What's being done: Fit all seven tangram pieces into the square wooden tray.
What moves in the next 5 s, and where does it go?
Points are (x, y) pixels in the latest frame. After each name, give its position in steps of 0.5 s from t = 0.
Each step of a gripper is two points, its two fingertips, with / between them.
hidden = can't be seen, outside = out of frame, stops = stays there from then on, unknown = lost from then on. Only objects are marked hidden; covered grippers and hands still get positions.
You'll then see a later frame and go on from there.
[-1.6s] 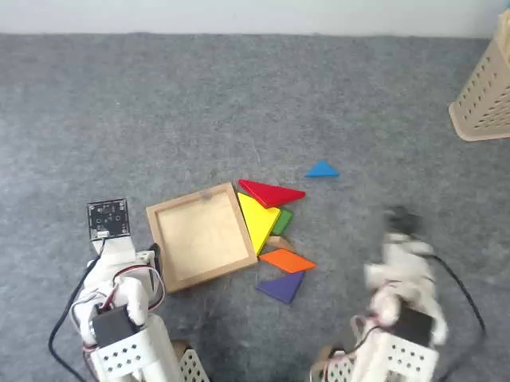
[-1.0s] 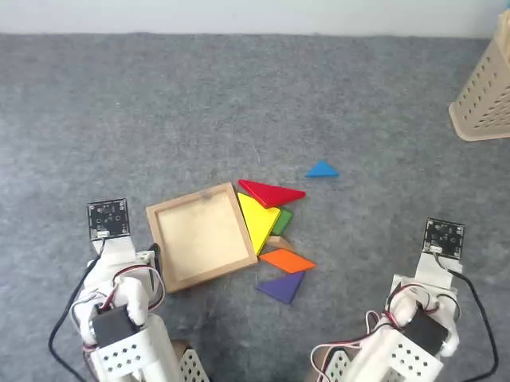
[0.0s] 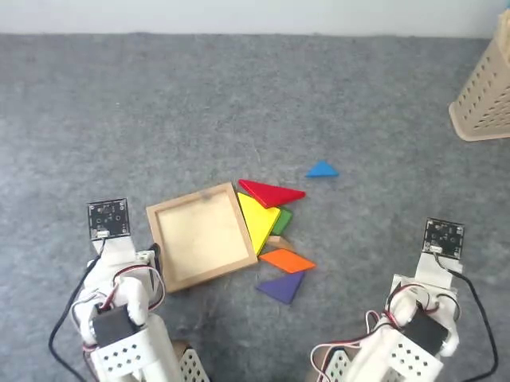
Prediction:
right gripper: (408, 282)/(415, 283) (408, 282)/(415, 283) (408, 282)/(415, 283) (408, 282)/(415, 283) (408, 282)/(415, 283) (408, 282)/(415, 283) (408, 282)/(415, 283) (408, 282)/(415, 283) (408, 282)/(415, 283) (405, 280)/(413, 282) (395, 275)/(402, 276)

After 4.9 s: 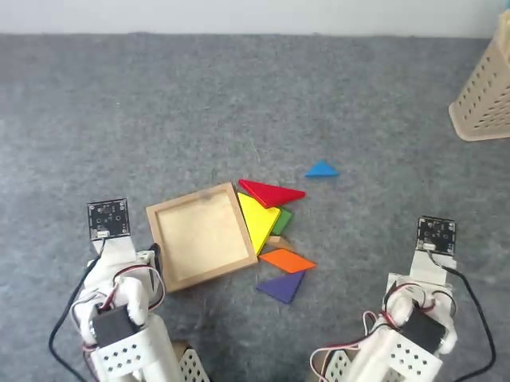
square wooden tray: (202, 236) (202, 236) (202, 236) (202, 236) (199, 237) (225, 222) (244, 209) stops
large red triangle: (270, 193) (270, 193) (270, 193) (270, 193) (270, 193) hidden (307, 176) (311, 175) (310, 175) (317, 171) (300, 175)
large yellow triangle: (258, 219) (258, 219) (258, 219) (258, 219) (258, 219) (283, 210) (301, 204) (302, 202) (302, 202) (302, 204) (303, 208)
green square: (277, 219) (277, 219) (277, 219) hidden hidden hidden hidden (320, 216) stops
small brown triangle: (280, 244) (280, 244) (280, 244) hidden hidden hidden (317, 236) (318, 236) (318, 236) (318, 239) (319, 242)
orange parallelogram: (288, 261) (288, 261) (288, 261) (288, 261) (288, 261) (299, 260) (309, 260) (310, 261) stops
right gripper: (403, 279)/(410, 281) (363, 258)/(370, 257) (323, 237)/(329, 233) (236, 223)/(242, 218) (226, 219)/(245, 208) (263, 202)/(277, 197) (290, 191)/(306, 186) (303, 184)/(323, 176) (302, 186)/(324, 172) (307, 178)/(329, 164) (291, 179)/(312, 168)

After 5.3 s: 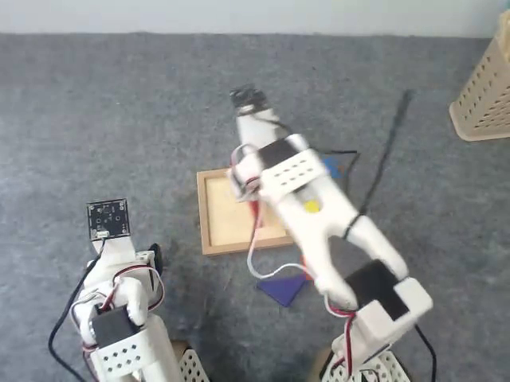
large red triangle: (259, 193) (249, 198) (240, 204) (230, 209) (227, 210) (223, 212) (221, 213) stops
large yellow triangle: (303, 208) (303, 208) (303, 208) (303, 208) (303, 208) (303, 208) (303, 208) (303, 208) (302, 211) (301, 216) (301, 221)
right gripper: (250, 193)/(272, 185) (254, 194)/(274, 185) (258, 194)/(277, 185) (261, 195)/(280, 185) (247, 213)/(258, 205) (242, 211)/(252, 203) (278, 202)/(290, 195) (299, 200)/(317, 192) (294, 206)/(317, 197) stops

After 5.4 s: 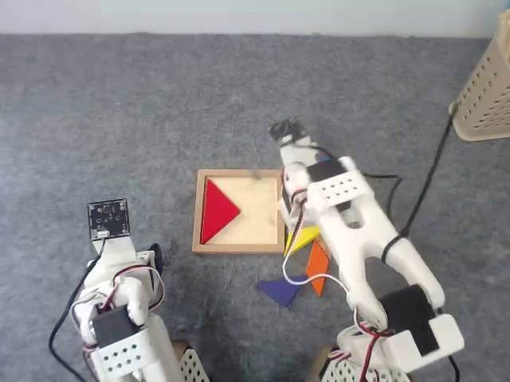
large yellow triangle: (300, 225) (301, 228) (299, 229) (304, 230) (307, 230) (307, 230) (306, 231) (305, 231) (307, 227) (320, 203) (321, 201)
small brown triangle: (325, 243) hidden (326, 243) (329, 245) hidden hidden hidden hidden hidden (341, 235) hidden
right gripper: (294, 213)/(318, 203) (288, 224)/(314, 213) (295, 218)/(320, 208) (309, 206)/(333, 199) (306, 218)/(332, 212) (298, 228)/(325, 224) (297, 229)/(325, 225) (297, 231)/(325, 225) (301, 229)/(328, 222) (320, 208)/(346, 203) (315, 210)/(339, 201)

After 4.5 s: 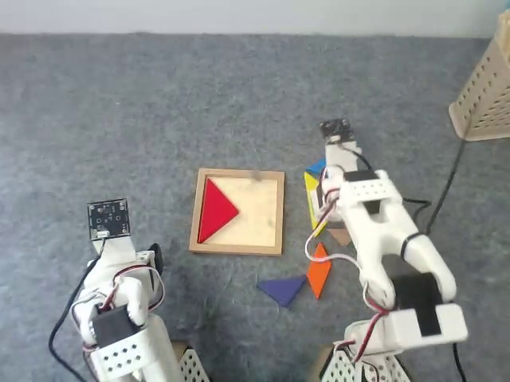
large yellow triangle: (320, 203) (321, 201) (322, 200) (323, 199) (324, 196) (326, 193) (328, 195) (328, 194) (327, 194) (325, 193) (324, 190)
small brown triangle: (341, 235) hidden hidden hidden hidden hidden hidden hidden hidden hidden (365, 236)
right gripper: (320, 208)/(346, 203) (315, 210)/(339, 201) (310, 213)/(333, 200) (311, 210)/(334, 197) (313, 203)/(335, 190) (316, 197)/(336, 184) (321, 197)/(342, 184) (323, 193)/(345, 181) (324, 186)/(345, 175) (324, 180)/(346, 169) (318, 193)/(339, 180)

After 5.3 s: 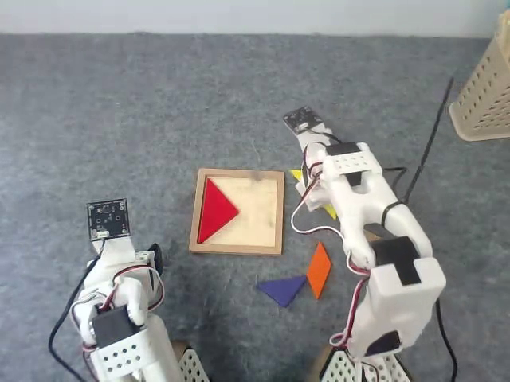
large yellow triangle: (321, 191) hidden (311, 192) (308, 193) (306, 202) (304, 208) (305, 203) (306, 196) (307, 203) stops
right gripper: (316, 196)/(337, 182) (308, 214)/(328, 201) (303, 189)/(324, 177) (302, 185)/(323, 172) (300, 194)/(321, 180) (302, 207)/(322, 194) (298, 205)/(319, 191) (299, 198)/(321, 185) (300, 208)/(322, 193) (302, 213)/(325, 199) (296, 209)/(320, 196)

